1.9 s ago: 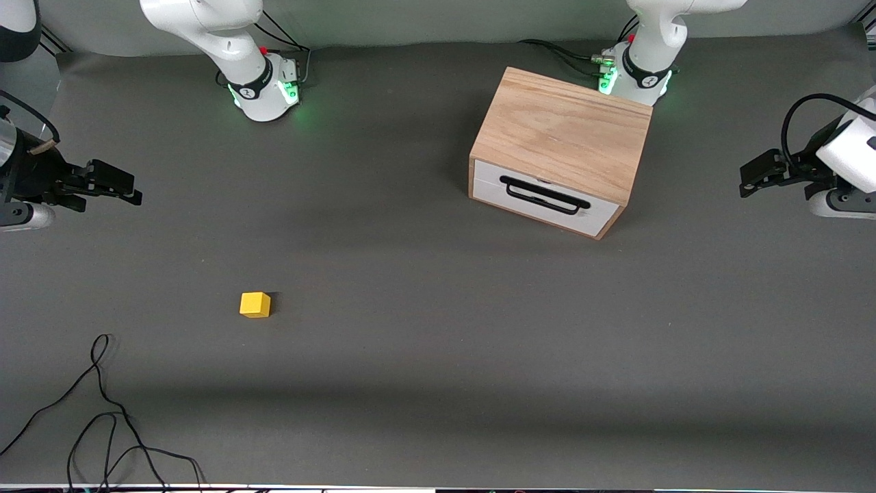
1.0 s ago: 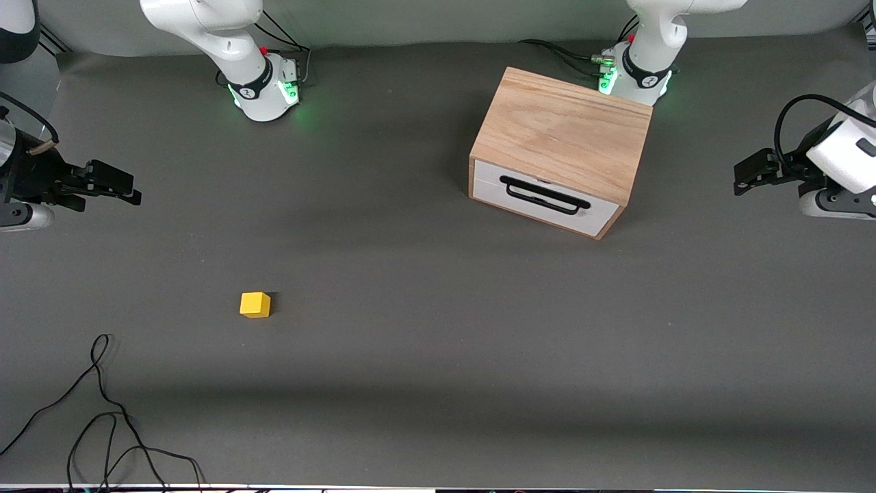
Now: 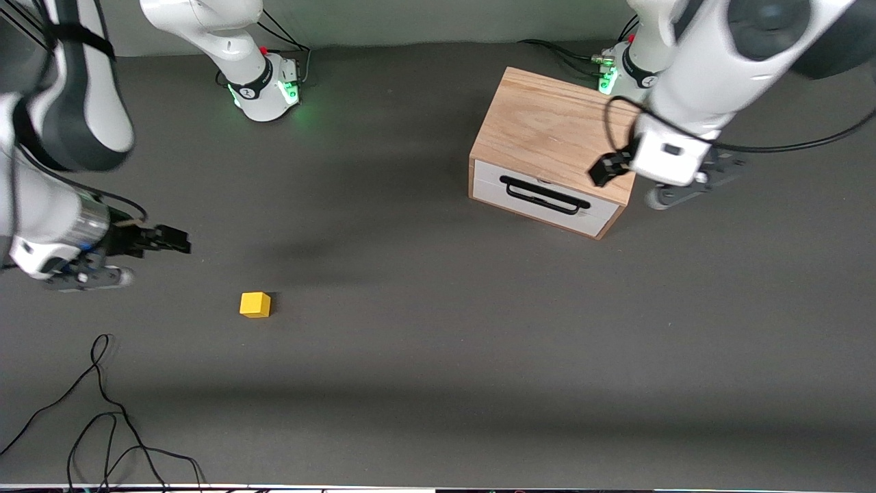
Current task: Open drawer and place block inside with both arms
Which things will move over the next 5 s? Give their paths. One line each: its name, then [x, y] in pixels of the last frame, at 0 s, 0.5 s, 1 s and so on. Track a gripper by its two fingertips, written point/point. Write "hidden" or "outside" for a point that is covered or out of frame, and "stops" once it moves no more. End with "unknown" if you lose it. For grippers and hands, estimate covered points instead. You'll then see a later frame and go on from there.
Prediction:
yellow block: [255, 304] [255, 304] [255, 304] [255, 304] [255, 304] [256, 304] [253, 308] [211, 282] [155, 233] [121, 196] [124, 198]
white-fronted wooden drawer: [554, 171] [554, 171] [554, 171] [554, 171] [554, 171] [554, 171] [554, 171] [553, 172] [547, 188] [538, 212] [534, 220]
robot's left gripper: [601, 182]/[648, 160] [546, 180]/[579, 143] [532, 194]/[552, 151] [533, 223]/[550, 183] [532, 233]/[549, 195] [531, 233]/[546, 197] [528, 236]/[543, 200] [526, 239]/[542, 203] [520, 255]/[535, 220] [512, 284]/[526, 247] [504, 294]/[518, 258]
robot's right gripper: [144, 253]/[188, 249] [182, 284]/[220, 281] [213, 304]/[249, 301] [230, 312]/[264, 309] [247, 311]/[281, 308] [252, 311]/[272, 310] [249, 316]/[269, 314] [209, 295]/[233, 292] [152, 246]/[178, 242] [116, 211]/[145, 207] [119, 212]/[147, 209]

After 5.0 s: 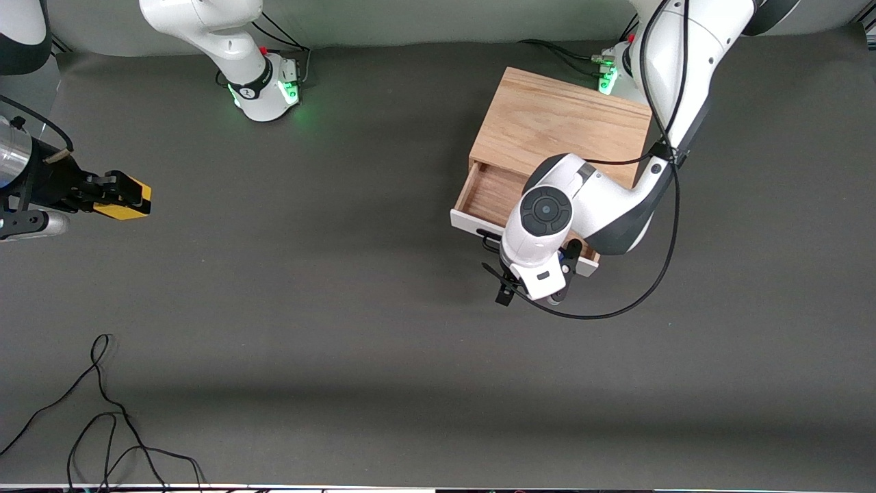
yellow block: [125, 199] [125, 199] [126, 198] [147, 196] [250, 210] [364, 217] [455, 220] [494, 211] [501, 209] [508, 208] [508, 208]
robot's left gripper: [504, 294]/[518, 258] [501, 301]/[514, 265] [498, 315]/[512, 278] [586, 298]/[611, 259] [699, 238]/[747, 215] [735, 204]/[791, 197] [746, 188]/[805, 185] [767, 190]/[828, 189] [755, 192]/[815, 193] [740, 194]/[801, 198] [740, 194]/[801, 198]
robot's right gripper: [119, 212]/[147, 209] [119, 212]/[147, 209] [119, 212]/[148, 209] [140, 210]/[169, 207] [245, 222]/[274, 224] [352, 222]/[380, 229] [441, 222]/[465, 229] [483, 208]/[505, 216] [495, 209]/[515, 218] [493, 211]/[517, 221] [487, 207]/[523, 222]

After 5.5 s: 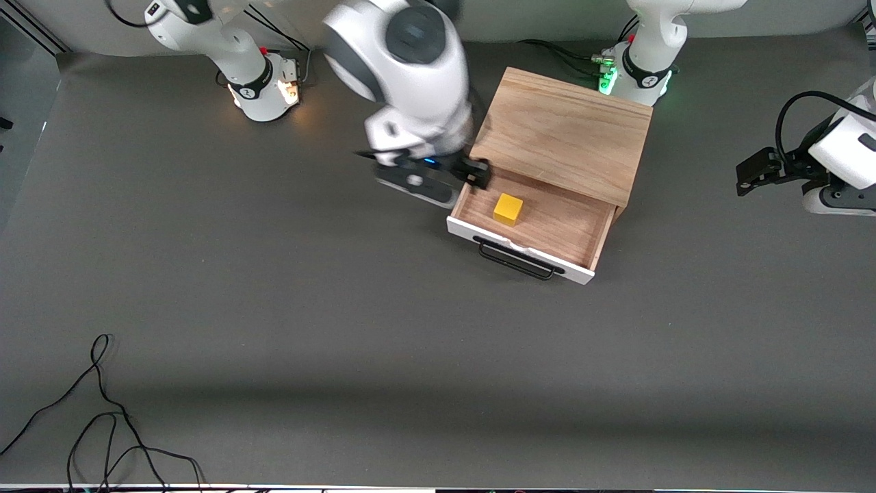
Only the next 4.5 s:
robot's right gripper: [427, 171]/[471, 188] [290, 158]/[345, 167] [113, 174]/[170, 172] [66, 206]/[118, 203] [87, 223]/[135, 219] [92, 228]/[143, 222] [90, 228]/[141, 222] [79, 227]/[129, 223] [80, 220]/[130, 216] [82, 220]/[132, 215]

